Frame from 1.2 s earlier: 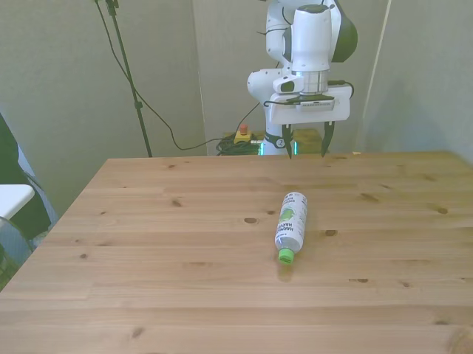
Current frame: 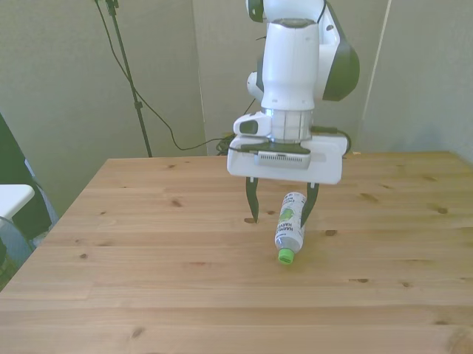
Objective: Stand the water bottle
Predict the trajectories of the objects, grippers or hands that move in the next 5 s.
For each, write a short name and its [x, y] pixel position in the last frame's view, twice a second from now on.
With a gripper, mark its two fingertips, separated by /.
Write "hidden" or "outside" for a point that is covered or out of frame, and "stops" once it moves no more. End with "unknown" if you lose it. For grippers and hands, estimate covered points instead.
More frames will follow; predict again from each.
white bottle with green cap: [291, 223] [291, 223] [291, 223] [291, 223] [292, 223] [298, 220] [311, 210] [310, 203] [277, 211] [244, 222] [236, 232]
gripper: [258, 216]/[299, 221] [271, 255]/[311, 262] [272, 257]/[311, 264] [271, 256]/[309, 263] [274, 255]/[300, 260] [286, 255]/[297, 257] [305, 230]/[318, 233] [299, 196]/[311, 200] [251, 192]/[262, 198] [216, 194]/[225, 200] [211, 207]/[219, 215]

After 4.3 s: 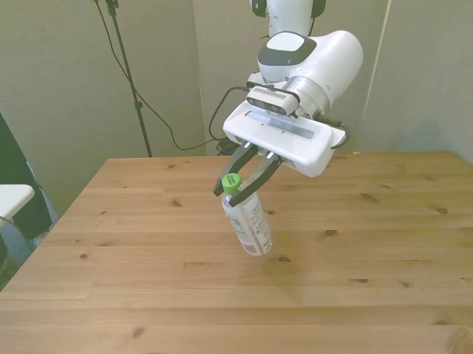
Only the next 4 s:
white bottle with green cap: [248, 218] [239, 228] [231, 238] [227, 254] [228, 270] stops
gripper: [223, 192]/[232, 198] [218, 206]/[226, 214] [206, 203]/[213, 211] [209, 222]/[216, 232] [210, 239]/[217, 249] [211, 245]/[219, 255] [207, 243]/[222, 264] [207, 212]/[232, 241] [250, 176]/[289, 193]

